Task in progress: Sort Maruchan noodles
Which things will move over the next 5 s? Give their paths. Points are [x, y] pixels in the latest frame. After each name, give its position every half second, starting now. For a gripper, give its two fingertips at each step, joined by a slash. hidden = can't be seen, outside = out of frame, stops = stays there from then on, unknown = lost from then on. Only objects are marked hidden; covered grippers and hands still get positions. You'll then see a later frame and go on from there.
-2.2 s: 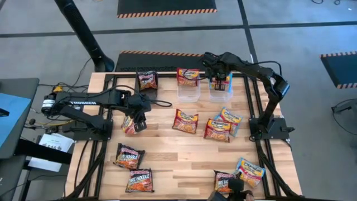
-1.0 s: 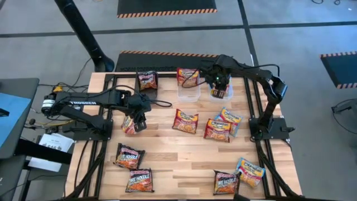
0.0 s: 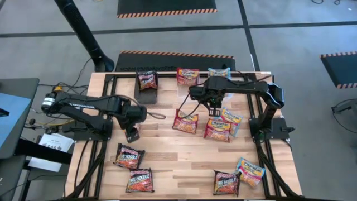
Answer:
black Fire Noodle packet: [129, 157] [129, 157] [129, 157] [129, 157] [129, 158] [130, 157] [133, 154] [137, 151] [142, 146] [145, 139] [145, 139]
robot's left gripper: [133, 130]/[135, 136] [126, 143]/[127, 149] [125, 150]/[127, 156] [125, 152]/[127, 158] [128, 155]/[129, 161] [126, 152]/[127, 157] [129, 154]/[129, 154] [135, 148]/[135, 148] [140, 144]/[140, 144] [144, 133]/[144, 133] [143, 137]/[143, 138]
robot's right gripper: [218, 104]/[218, 99] [217, 105]/[218, 100] [217, 105]/[217, 100] [215, 105]/[216, 100] [214, 106]/[215, 101] [213, 105]/[213, 101] stops

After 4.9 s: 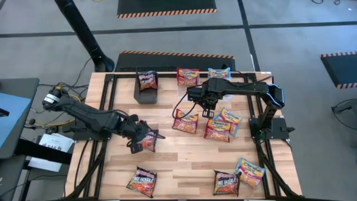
black Fire Noodle packet: [145, 139] [145, 140] [144, 140] [144, 140] [144, 138] [144, 138] [146, 132] [149, 119] [148, 97] [145, 82] [145, 81]
robot's left gripper: [144, 137]/[144, 137] [149, 130]/[150, 136] [146, 131]/[148, 137] [146, 132]/[148, 139] [144, 133]/[146, 139] [145, 134]/[145, 135] [150, 134]/[150, 134] [151, 119]/[151, 119] [147, 94]/[147, 94] [144, 76]/[144, 76] [148, 77]/[148, 77]

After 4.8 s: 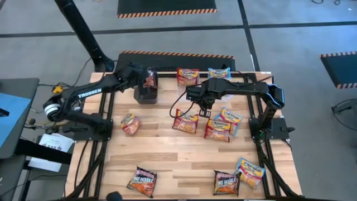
black Fire Noodle packet: [145, 80] [145, 82] [148, 83] [150, 84] [150, 88] stops
robot's left gripper: [146, 76]/[146, 76] [148, 79]/[148, 79] [151, 80]/[151, 80] [148, 77]/[150, 81] [147, 78]/[150, 81] [146, 85]/[148, 89] [145, 95]/[147, 99] [144, 104]/[145, 108] stops
robot's right gripper: [206, 105]/[207, 100] [206, 105]/[207, 100] [206, 105]/[207, 100] [206, 105]/[207, 100] [206, 105]/[207, 100] [207, 111]/[208, 105] [214, 124]/[215, 118] [224, 138]/[225, 131] [231, 151]/[232, 144] [225, 151]/[228, 144] [223, 133]/[225, 126]

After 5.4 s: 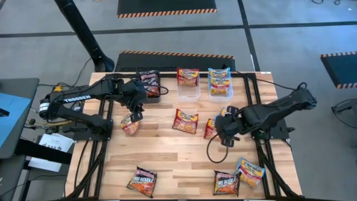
red Maruchan noodle packet: [218, 130] [218, 130] [218, 130] [218, 129] [218, 129] [217, 127] [210, 113] [199, 89] [192, 70] [190, 71] [189, 76]
robot's right gripper: [221, 132]/[223, 123] [220, 135]/[221, 127] [222, 136]/[223, 129] [221, 135]/[222, 128] [221, 132]/[221, 132] [219, 131]/[219, 131] [214, 117]/[215, 117] [202, 91]/[202, 91] [194, 70]/[194, 70] [191, 74]/[191, 74] [191, 77]/[191, 77]

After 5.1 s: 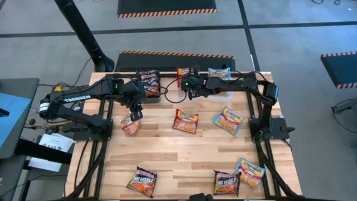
red Maruchan noodle packet: [189, 77] [189, 78] [190, 80] [190, 83] [190, 87] [190, 87] [189, 85] stops
robot's left gripper: [142, 104]/[143, 108] [142, 104]/[143, 108] [142, 104]/[143, 108] [142, 104]/[143, 108] [142, 104]/[143, 108] [142, 104]/[143, 108] [142, 103]/[143, 108] [141, 104]/[142, 108] [140, 104]/[142, 108] [139, 105]/[140, 109] [137, 113]/[138, 117]
robot's right gripper: [191, 77]/[191, 77] [191, 77]/[191, 75] [193, 80]/[193, 78] [189, 83]/[190, 81] [189, 92]/[190, 90] [190, 96]/[191, 94] [188, 93]/[189, 91] [186, 89]/[187, 87] [191, 96]/[192, 94] [197, 98]/[197, 97] [200, 100]/[200, 99]

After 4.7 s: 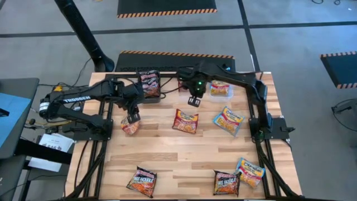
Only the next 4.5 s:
robot's left gripper: [137, 107]/[139, 111] [136, 116]/[136, 121] [135, 123]/[135, 128] stops
robot's right gripper: [197, 97]/[197, 96] [200, 105]/[201, 104] [203, 127]/[203, 126] [212, 154]/[212, 150] [229, 172]/[231, 163] [231, 183]/[233, 173] [230, 181]/[231, 172] [228, 176]/[229, 170] [226, 174]/[226, 173] [225, 172]/[225, 172]

